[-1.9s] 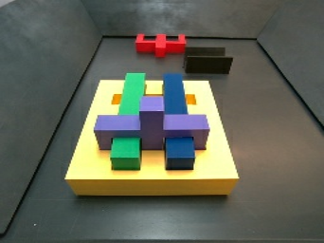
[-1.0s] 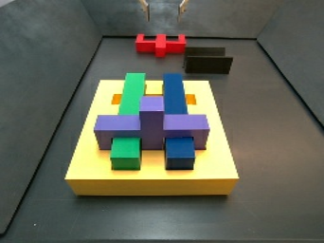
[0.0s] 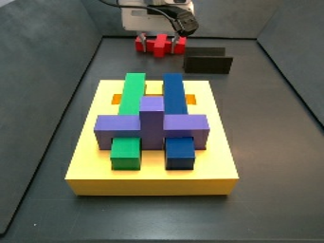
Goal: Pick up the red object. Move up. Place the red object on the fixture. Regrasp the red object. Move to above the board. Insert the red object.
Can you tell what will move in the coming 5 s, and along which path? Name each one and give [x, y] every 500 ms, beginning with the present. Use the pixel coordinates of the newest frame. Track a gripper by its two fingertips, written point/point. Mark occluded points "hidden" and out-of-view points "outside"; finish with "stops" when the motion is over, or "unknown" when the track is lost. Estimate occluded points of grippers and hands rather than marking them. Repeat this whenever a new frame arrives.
red three-pronged block: [160, 45] [160, 44] [161, 44] [162, 39] [161, 33] [161, 29] [176, 26] [190, 28] [201, 33] [209, 39] [212, 46]
robot gripper: [145, 52]/[172, 53] [149, 51]/[169, 52] [154, 51]/[166, 51] [154, 47]/[167, 48] [154, 40]/[167, 41] [154, 37]/[167, 37] [169, 34]/[183, 34] [182, 36]/[197, 36] [195, 38]/[211, 38] [204, 42]/[220, 41] [206, 47]/[225, 45]

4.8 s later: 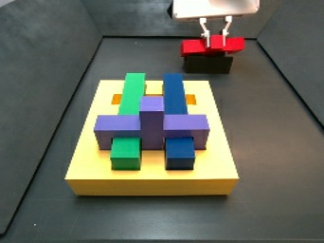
red three-pronged block: [213, 46] [210, 48] [208, 50] stops
robot gripper: [208, 48]/[224, 46] [203, 45]/[227, 44] [197, 43]/[231, 42] [197, 31]/[235, 30] [202, 25]/[237, 24] [203, 26]/[238, 22] [204, 27]/[240, 21] [202, 40]/[239, 37] [200, 45]/[235, 43] [196, 49]/[231, 47] [193, 51]/[228, 49]

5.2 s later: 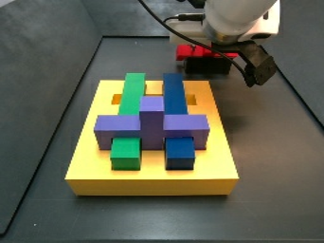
red three-pronged block: [208, 50] [207, 50] [206, 50] [205, 49] hidden hidden hidden hidden [211, 1] [152, 9] [145, 40]
robot gripper: [193, 51]/[227, 50] [195, 51]/[223, 50] [198, 51]/[219, 50] [200, 51]/[215, 50] outside outside outside outside outside outside [130, 27]/[157, 26]

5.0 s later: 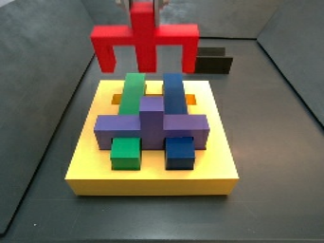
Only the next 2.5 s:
red three-pronged block: [145, 40] [148, 52] [150, 65] [152, 74] [152, 78] [153, 81]
robot gripper: [130, 27]/[157, 26] [134, 41]/[159, 40] [137, 55]/[162, 54] [140, 65]/[164, 64] [141, 68]/[164, 68] [141, 72]/[165, 71]

